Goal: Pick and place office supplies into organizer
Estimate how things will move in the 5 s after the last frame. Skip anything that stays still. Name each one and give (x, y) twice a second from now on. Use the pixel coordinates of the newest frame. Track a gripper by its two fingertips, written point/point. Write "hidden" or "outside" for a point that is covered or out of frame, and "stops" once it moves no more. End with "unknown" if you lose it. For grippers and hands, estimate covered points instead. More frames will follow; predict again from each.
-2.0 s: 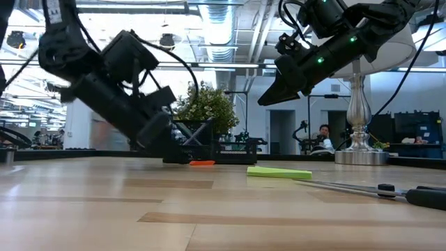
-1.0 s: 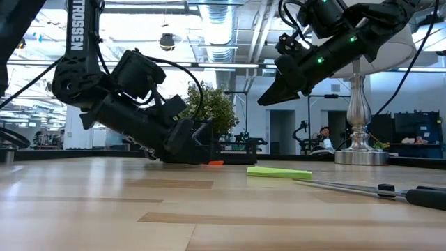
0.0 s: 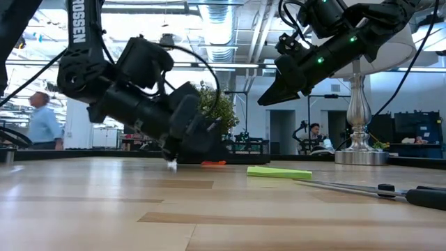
robot's left gripper: (221, 161)/(228, 156) (213, 168)/(220, 167) (204, 179)/(212, 180) (209, 173)/(217, 170) (192, 134)/(198, 132) (207, 134)/(207, 134) (215, 148)/(215, 148) (220, 147)/(220, 147) (216, 163)/(216, 163) (217, 175)/(217, 175) (215, 148)/(215, 148)

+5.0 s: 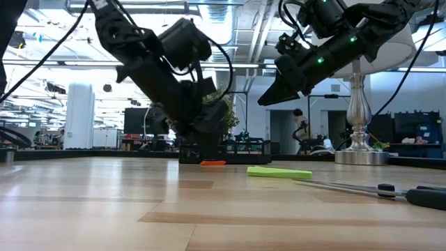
orange eraser: (213, 163) (212, 165) (211, 167) (210, 169) (210, 169) (210, 169) (210, 169) (212, 163) (216, 165) (223, 168) (231, 167)
robot's left gripper: (215, 148)/(215, 148) (210, 159)/(210, 159) (213, 169)/(213, 169) (219, 135)/(219, 135) (221, 139)/(223, 138) (200, 159)/(203, 160) (194, 158)/(199, 156) (206, 171)/(212, 171) (212, 180)/(220, 181) (222, 169)/(233, 169) (208, 172)/(219, 176)

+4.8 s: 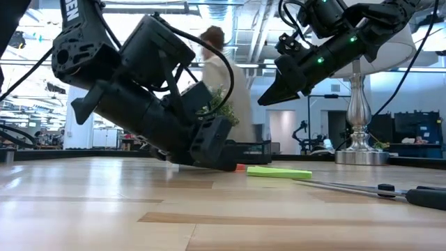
orange eraser: (229, 167) (234, 167) (235, 167) (235, 167) (236, 167) (236, 167) (236, 167) stops
robot's left gripper: (213, 177)/(224, 181) (208, 175)/(218, 181) (231, 179)/(237, 185) (233, 182)/(238, 187) (240, 182)/(243, 187) (240, 185)/(243, 189) (238, 186)/(242, 191) (238, 186)/(239, 188) (241, 178)/(242, 179) stops

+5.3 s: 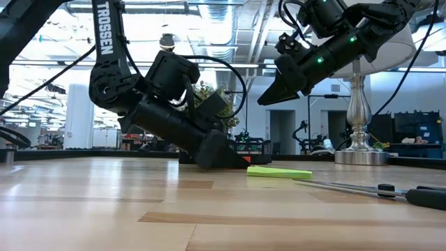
orange eraser: (238, 162) (238, 162) (218, 129) (206, 130) (203, 139) (201, 147) (199, 155) stops
robot's left gripper: (237, 174)/(241, 179) (238, 177)/(239, 178) (221, 126)/(221, 127) (206, 131)/(207, 132) (207, 138)/(209, 140) (205, 137)/(211, 141) (212, 133)/(218, 137) (244, 114)/(245, 115) (243, 109)/(237, 108) (263, 136)/(260, 139) (277, 175)/(278, 184)

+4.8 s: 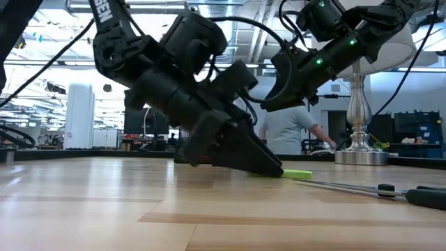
green sticky note pad: (279, 173) (279, 172) (274, 168) (245, 146) (249, 117) (240, 124) (239, 156) stops
robot's left gripper: (281, 165)/(281, 172) (268, 178)/(270, 188) (265, 185)/(265, 185) (247, 132)/(247, 132) (252, 109)/(252, 109) (245, 117)/(245, 117) (243, 115)/(247, 117) (257, 111)/(260, 110) (280, 87)/(276, 84) (301, 34)/(300, 20) (294, 60)/(294, 52)
robot's right gripper: (261, 107)/(266, 109) (261, 107)/(266, 110) (261, 107)/(266, 110) (289, 88)/(293, 93) (293, 61)/(295, 68) (293, 61)/(295, 69) (293, 61)/(295, 68) (293, 61)/(295, 68) (293, 61)/(295, 68) (293, 61)/(295, 69) (289, 59)/(292, 67)

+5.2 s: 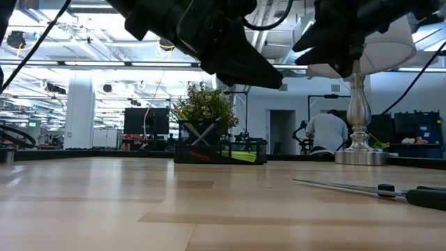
black and red scissors: (399, 193) (399, 193) (399, 193) (399, 193) (399, 193) (398, 193) (397, 192) (395, 188) (326, 123) (255, 69) (222, 43)
robot's left gripper: (282, 82)/(283, 77) (280, 86)/(279, 81) (248, 75)/(245, 70) (237, 32)/(235, 24) (222, 55)/(220, 49) (223, 54)/(222, 48) (224, 53)/(223, 47) (223, 53)/(222, 46) outside outside (154, 0)/outside
robot's right gripper: (293, 52)/(294, 63) (306, 23)/(305, 37) (393, 23)/(392, 32) outside outside outside outside outside (379, 145)/(379, 145) (286, 87)/(286, 87) (236, 65)/(236, 65)

